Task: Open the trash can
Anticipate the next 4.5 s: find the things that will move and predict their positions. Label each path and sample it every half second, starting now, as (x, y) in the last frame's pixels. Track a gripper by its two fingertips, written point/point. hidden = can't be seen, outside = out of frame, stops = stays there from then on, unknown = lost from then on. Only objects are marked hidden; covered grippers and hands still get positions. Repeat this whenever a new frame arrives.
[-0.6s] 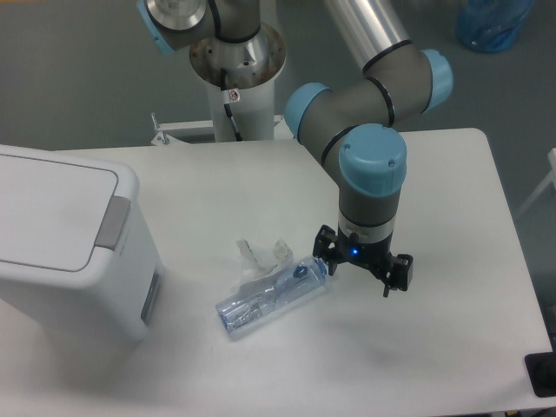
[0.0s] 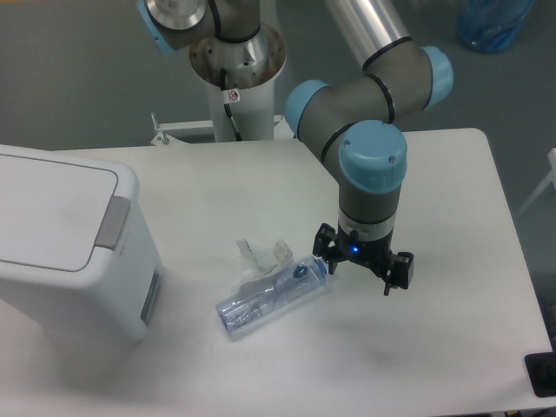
white trash can lid: (47, 211) (47, 211) (47, 211) (47, 211) (47, 211) (34, 183) (9, 126) hidden hidden hidden
gripper: (387, 289)/(336, 270) (388, 290)/(333, 277) (354, 310)/(292, 304) (248, 278)/(178, 260) (190, 251)/(124, 230) (183, 250)/(119, 229) (181, 250)/(118, 230) (179, 250)/(114, 229) (209, 287)/(143, 265) (343, 308)/(286, 300)

